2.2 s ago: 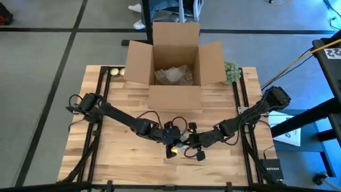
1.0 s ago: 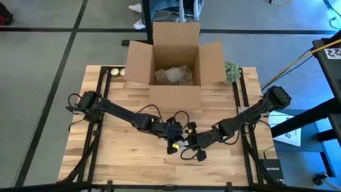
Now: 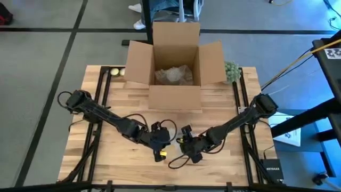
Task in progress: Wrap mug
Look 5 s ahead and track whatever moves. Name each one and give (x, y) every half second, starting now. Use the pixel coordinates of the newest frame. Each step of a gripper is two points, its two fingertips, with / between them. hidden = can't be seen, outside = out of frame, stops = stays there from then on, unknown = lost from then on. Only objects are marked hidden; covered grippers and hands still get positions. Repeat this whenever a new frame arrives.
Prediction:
bubble-wrapped mug: (176, 140) (177, 139) (183, 139) (179, 115) (175, 91) (173, 72) (175, 72) stops
left gripper: (168, 144)/(166, 135) (165, 147)/(161, 139) (155, 138)/(154, 136) (154, 135)/(153, 133) (153, 132)/(152, 130) (152, 130)/(151, 127) (152, 130)/(151, 127) (152, 124)/(152, 122) (148, 110)/(147, 109) (142, 109)/(142, 107) (141, 107)/(140, 106)
right gripper: (179, 145)/(180, 142) (181, 146)/(181, 143) (191, 147)/(191, 144) (183, 120)/(184, 117) (176, 93)/(176, 90) (171, 73)/(171, 68) (179, 77)/(178, 63) (200, 89)/(201, 79) (213, 99)/(213, 93) (213, 102)/(213, 100) (216, 97)/(216, 95)

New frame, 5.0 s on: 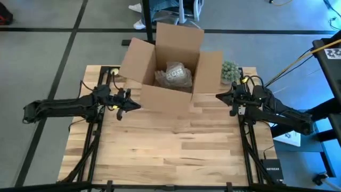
left gripper: (141, 107)/(140, 106) (136, 105)/(136, 103) (132, 104)/(131, 102) stops
right gripper: (216, 97)/(216, 95) (214, 97)/(214, 95) (214, 98)/(214, 97) (212, 98)/(212, 96) (210, 103)/(210, 101) (210, 107)/(210, 106) stops

